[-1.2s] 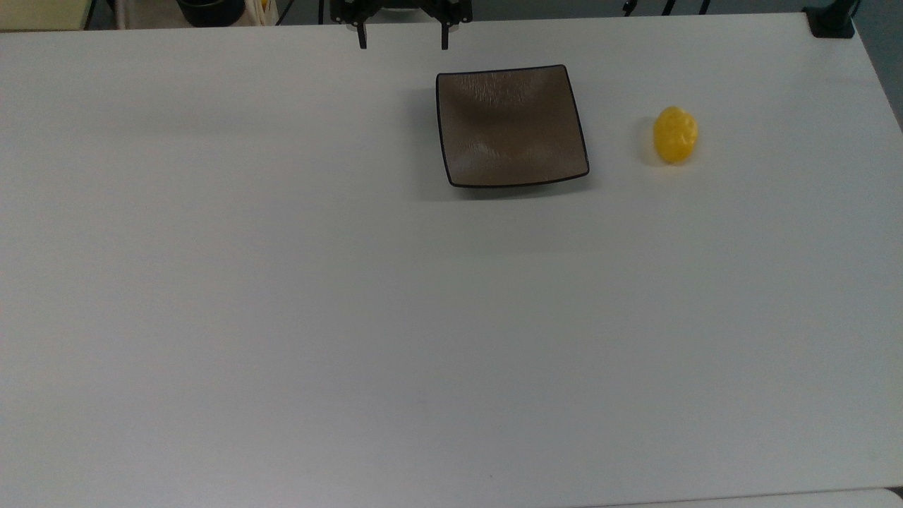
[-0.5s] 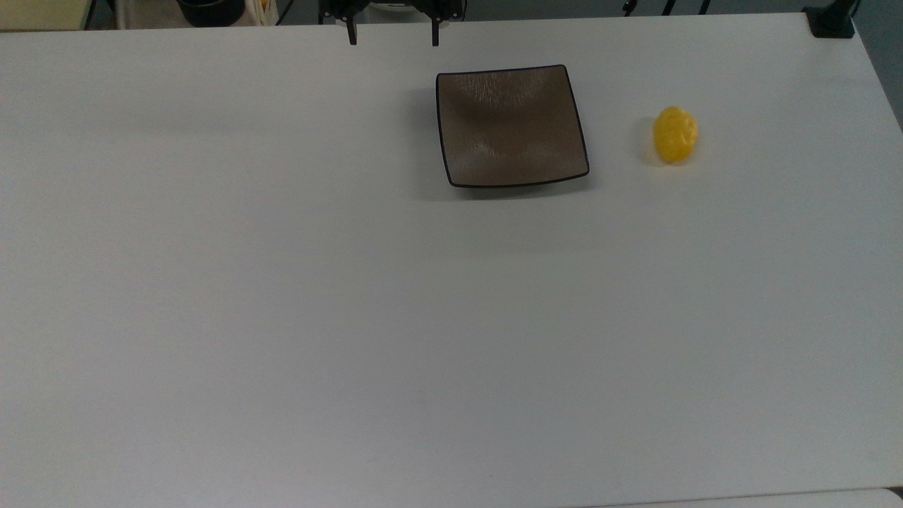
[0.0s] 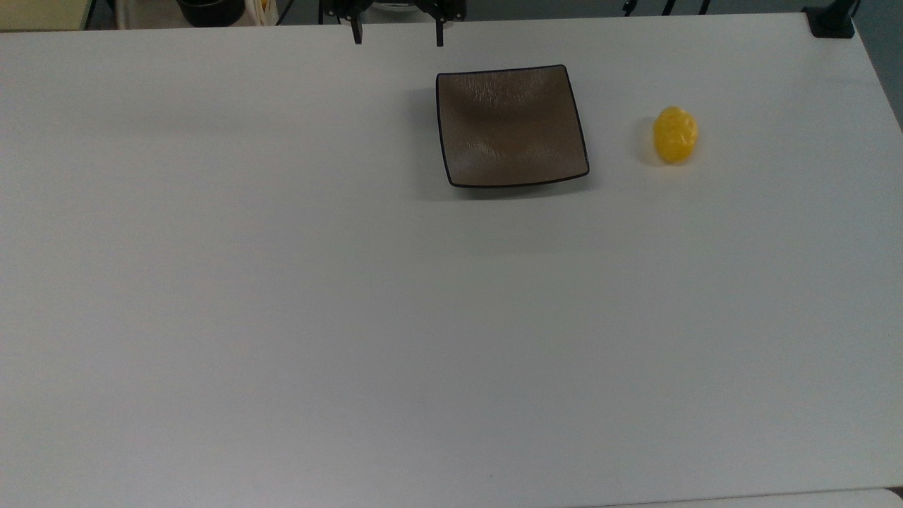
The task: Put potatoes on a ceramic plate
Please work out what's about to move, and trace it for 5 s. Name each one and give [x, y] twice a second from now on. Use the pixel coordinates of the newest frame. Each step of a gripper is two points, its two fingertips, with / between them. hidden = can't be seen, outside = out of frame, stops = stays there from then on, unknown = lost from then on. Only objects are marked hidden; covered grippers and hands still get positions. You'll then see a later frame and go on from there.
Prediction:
yellow potato: [676, 134] [676, 134] [676, 134] [676, 134] [676, 134] [676, 134] [676, 134] [681, 136] [677, 130] [631, 110] [557, 123]
gripper: [365, 38]/[438, 40] [399, 44]/[473, 45] [508, 65]/[584, 63] [604, 84]/[677, 79] [645, 107]/[713, 99] [656, 116]/[717, 106] [652, 127]/[709, 117] [667, 136]/[706, 129] [663, 127]/[703, 120] [609, 105]/[648, 97] [553, 115]/[594, 109]

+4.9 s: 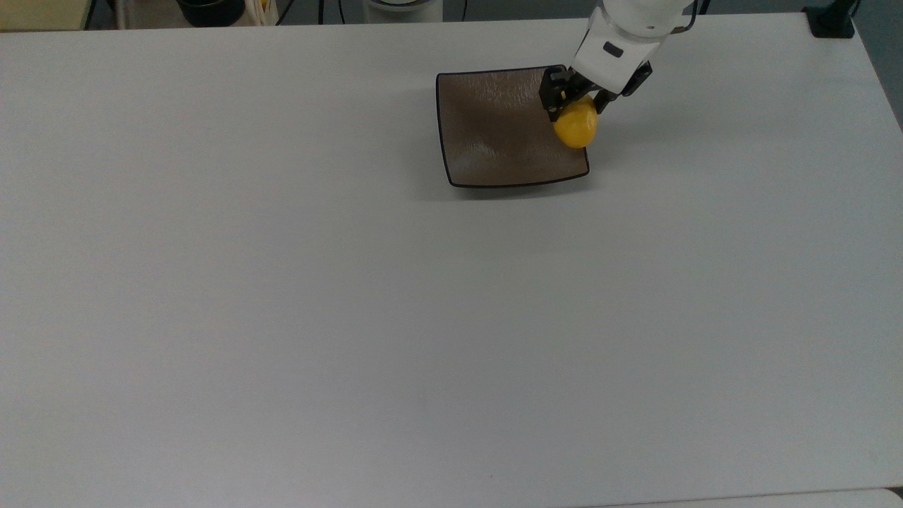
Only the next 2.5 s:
yellow potato: [576, 121] [508, 125] [517, 119] stops
gripper: [557, 115]/[597, 109] [546, 114]/[602, 106] [490, 114]/[551, 114] [399, 70]/[469, 70] [354, 52]/[425, 52] [340, 34]/[413, 37]

